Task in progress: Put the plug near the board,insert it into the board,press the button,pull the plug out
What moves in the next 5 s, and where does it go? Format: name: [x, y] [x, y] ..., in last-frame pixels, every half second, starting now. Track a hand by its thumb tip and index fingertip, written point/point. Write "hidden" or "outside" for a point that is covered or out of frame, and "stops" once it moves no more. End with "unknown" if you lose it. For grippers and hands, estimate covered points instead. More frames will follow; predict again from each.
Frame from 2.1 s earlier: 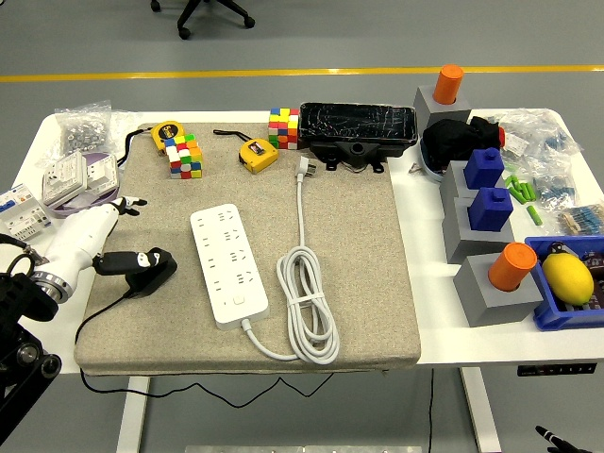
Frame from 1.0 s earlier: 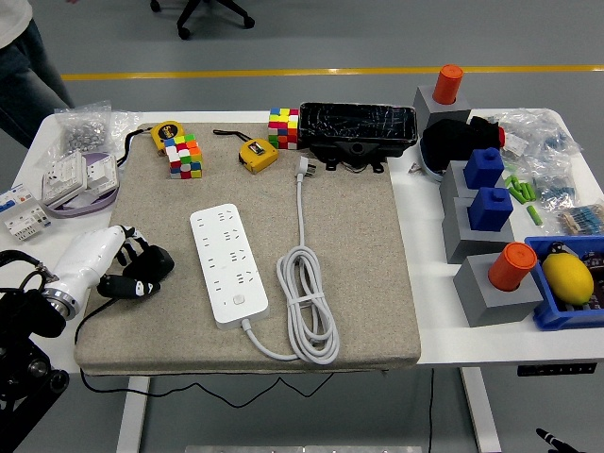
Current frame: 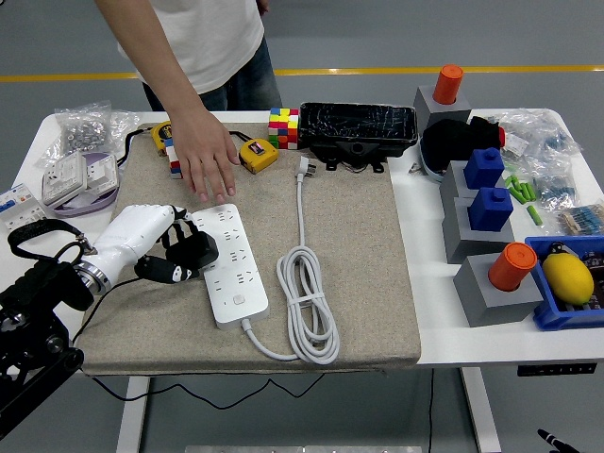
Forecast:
black power adapter plug: [192, 252] [188, 258] [188, 260] [186, 262] [183, 264] [183, 265] [184, 266] [192, 260] [191, 262] stops
left robot hand: [198, 274]/[197, 234] [194, 279]/[193, 239] [194, 281]/[193, 240] [194, 283]/[192, 242] [198, 284]/[199, 237] [201, 283]/[204, 236] [200, 282]/[204, 240] [210, 277]/[213, 236] [207, 278]/[210, 238] stops
human hand on the left: [237, 163]/[232, 194] [237, 179]/[230, 213] stops

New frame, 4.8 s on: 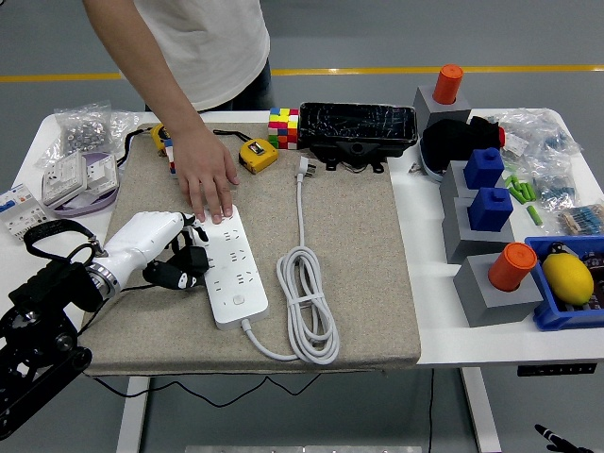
left robot hand: [203, 281]/[207, 241] [204, 279]/[207, 240] [206, 277]/[210, 229] [209, 273]/[198, 217] [209, 297]/[190, 242] [214, 300]/[195, 250] [223, 291]/[205, 243] [229, 285]/[212, 241] [241, 280]/[228, 237] [237, 282]/[223, 236] [207, 326]/[201, 295]

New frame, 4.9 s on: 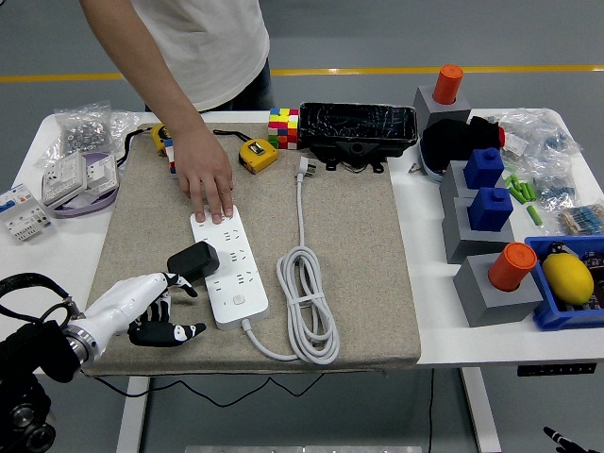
left robot hand: [206, 326]/[196, 295] [211, 328]/[220, 293] [219, 328]/[231, 295] [227, 327]/[240, 297] [234, 325]/[248, 298] [241, 322]/[255, 297] [246, 322]/[259, 296] [246, 320]/[260, 288] [249, 317]/[263, 284] stops
human hand on the left: [231, 188]/[229, 216] [231, 188]/[229, 216] [231, 188]/[229, 216] [231, 188]/[229, 216] [236, 162]/[232, 189] [228, 78]/[221, 98] [182, 85]/[184, 95] [171, 113]/[183, 109] [167, 119]/[181, 114] stops
human hand on the right: outside outside outside outside outside [335, 36]/[336, 44] [332, 62]/[334, 71] [341, 95]/[349, 101] [356, 106]/[367, 110] [359, 108]/[371, 111] [361, 109]/[372, 111]

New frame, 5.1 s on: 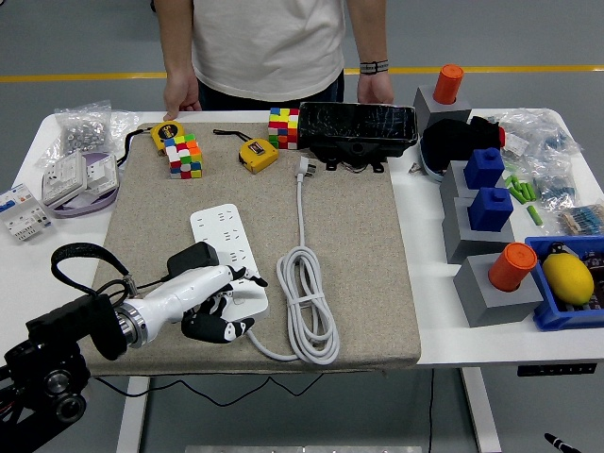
black power adapter plug: [193, 262] [193, 255] [194, 235] [195, 218] stops
white power strip: [228, 266] [228, 259] [228, 239] [228, 223] stops
white table: [304, 240] [303, 234] [301, 216] [300, 202] stops
left robot hand: [253, 320]/[267, 285] [241, 321]/[253, 290] [239, 309]/[249, 279] [240, 288]/[248, 261] [239, 278]/[246, 252] [237, 274]/[244, 248] [235, 274]/[241, 247] [238, 272]/[245, 243] [259, 242]/[265, 216] [263, 222]/[267, 201] [254, 252]/[259, 222]
human hand on the left: [168, 120]/[181, 114] [170, 116]/[184, 110] [169, 105]/[183, 100] [172, 97]/[184, 92] [165, 88]/[167, 90] [160, 80]/[153, 86] [179, 64]/[174, 71] [238, 47]/[238, 63] [241, 138]/[243, 167] [232, 151]/[235, 180] [232, 154]/[236, 184]
human hand on the right: [361, 109]/[373, 111] [362, 105]/[374, 107] [356, 92]/[368, 95] [353, 82]/[365, 86] [339, 53]/[344, 59] [317, 22]/[318, 30] [301, 6]/[302, 14] [284, 2]/[288, 8] outside outside outside

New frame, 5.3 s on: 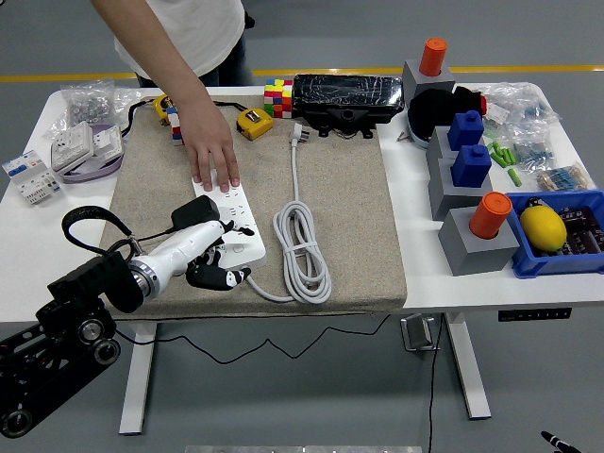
black power adapter plug: [195, 215] [195, 215] [195, 215] [195, 215] [195, 215] [195, 215] [195, 215] [196, 215] [197, 213] [188, 209] [173, 219]
left robot hand: [249, 270]/[254, 234] [240, 279]/[243, 242] [236, 283]/[239, 247] [239, 266]/[240, 233] [226, 201]/[221, 179] [209, 195]/[195, 169] [215, 217]/[198, 183] [211, 225]/[201, 197] [209, 225]/[201, 196] [202, 221]/[192, 191] [188, 232]/[176, 202]

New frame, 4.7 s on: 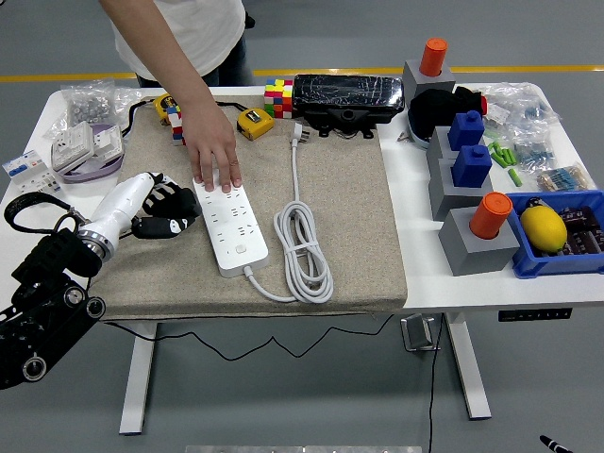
black power adapter plug: [176, 208] [170, 228] [166, 232] stops
left robot hand: [192, 220]/[180, 190] [184, 240]/[173, 210] [185, 222]/[168, 191] [174, 177]/[152, 147] [131, 150]/[120, 141] [110, 143]/[104, 142] [105, 150]/[101, 149] [105, 158]/[101, 157] [107, 163]/[102, 162] [108, 161]/[104, 160] [111, 160]/[105, 159]
human hand on the right: outside outside outside outside [262, 30]/[260, 41] [130, 39]/[140, 47] outside outside outside outside outside

